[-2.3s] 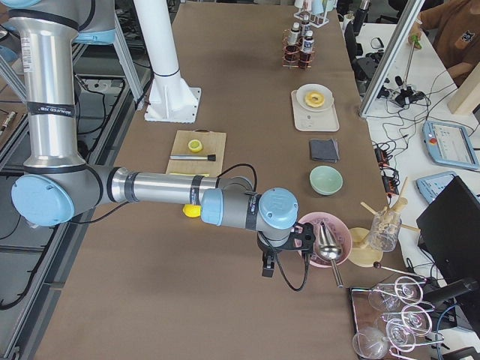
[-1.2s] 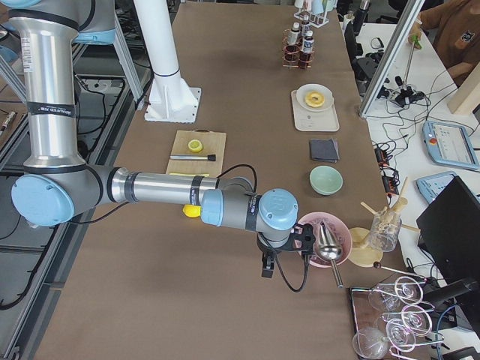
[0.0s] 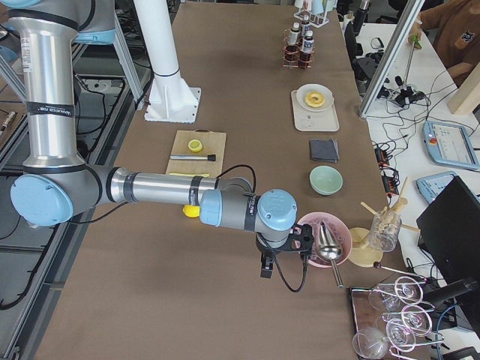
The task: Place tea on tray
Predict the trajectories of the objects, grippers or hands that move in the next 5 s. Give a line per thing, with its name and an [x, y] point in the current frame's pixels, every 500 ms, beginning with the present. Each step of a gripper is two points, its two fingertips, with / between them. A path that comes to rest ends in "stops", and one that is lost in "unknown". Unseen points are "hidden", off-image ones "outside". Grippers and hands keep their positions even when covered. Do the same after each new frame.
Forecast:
robot's left gripper: outside/[283, 0] outside/[283, 0] outside/[284, 0] outside/[283, 0] outside/[283, 0] outside/[284, 0] outside/[283, 2] outside outside outside/[286, 1] [286, 1]/[283, 5]

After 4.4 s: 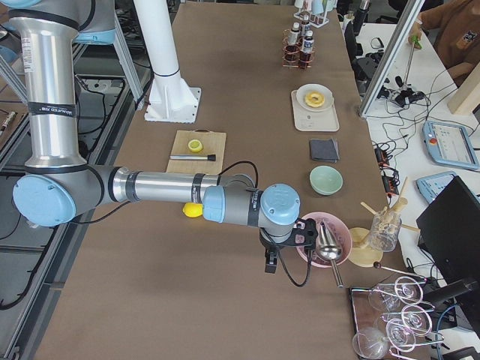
robot's left gripper: outside [286, 1]/[283, 4] [286, 6]/[284, 14] [290, 13]/[289, 23] [294, 20]/[292, 29] [296, 20]/[293, 29] [296, 19]/[294, 27] [296, 21]/[295, 27] [297, 23]/[295, 29] stops

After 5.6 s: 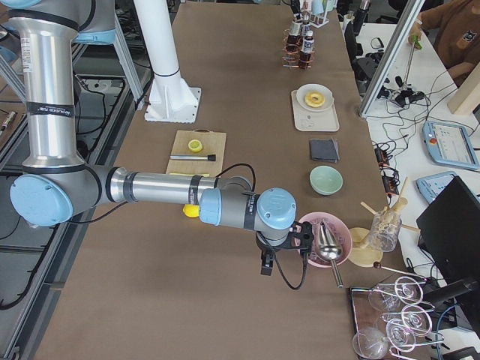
tea bottle with white cap: [293, 35] [293, 25] [289, 23] [282, 26] [276, 35] [272, 61] [263, 79] [258, 85] [254, 91] stops
robot's left gripper: [299, 18]/[299, 21] [300, 5]/[299, 8] outside outside [281, 16]/[281, 19] [276, 41]/[276, 44] [264, 60]/[264, 64] [257, 71]/[256, 75] [256, 73]/[255, 78] [256, 74]/[255, 79] [256, 68]/[253, 79]

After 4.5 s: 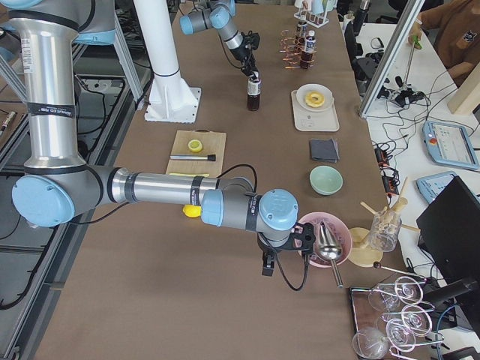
robot's left gripper: [256, 74]/[255, 79] [257, 67]/[254, 79] [272, 52]/[269, 63] [294, 28]/[293, 37] outside/[309, 1] outside outside outside outside stops
robot's right gripper: [270, 239]/[267, 267] [274, 235]/[272, 264] [279, 230]/[279, 258] [292, 210]/[293, 238] [300, 154]/[304, 178] [296, 107]/[302, 126] [282, 74]/[284, 89] [267, 60]/[268, 73] [256, 65]/[257, 78] [255, 69]/[256, 81] [253, 71]/[254, 81]

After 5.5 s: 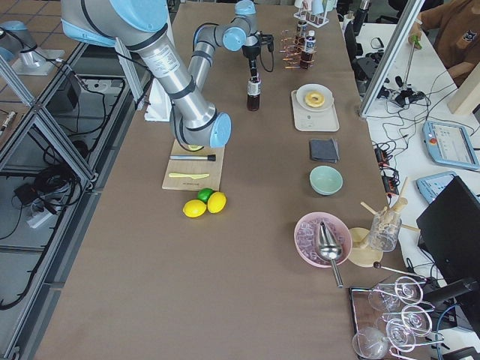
tea bottle with white cap: [253, 92] [253, 92] [256, 91] [262, 88] [268, 86] [291, 90] [315, 94] [318, 98] [318, 103] [318, 108] [318, 108]
robot's right gripper: [255, 73]/[255, 81] [255, 73]/[256, 80] [255, 75]/[255, 81] [255, 76]/[256, 80] [268, 69]/[268, 73] [290, 66]/[290, 71] [318, 71]/[319, 75] [331, 83]/[331, 88] [327, 88]/[327, 92] [324, 88]/[324, 92] [322, 90]/[323, 94]

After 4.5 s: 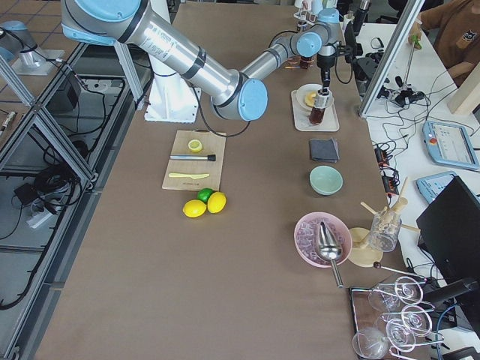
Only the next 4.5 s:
robot's right gripper: [323, 88]/[324, 92] [322, 90]/[323, 94] [322, 85]/[324, 95] [322, 70]/[324, 82] [303, 49]/[303, 61] [286, 88]/[286, 98] [279, 149]/[280, 165] [278, 208]/[277, 232] [276, 226]/[275, 253] [277, 226]/[276, 253]

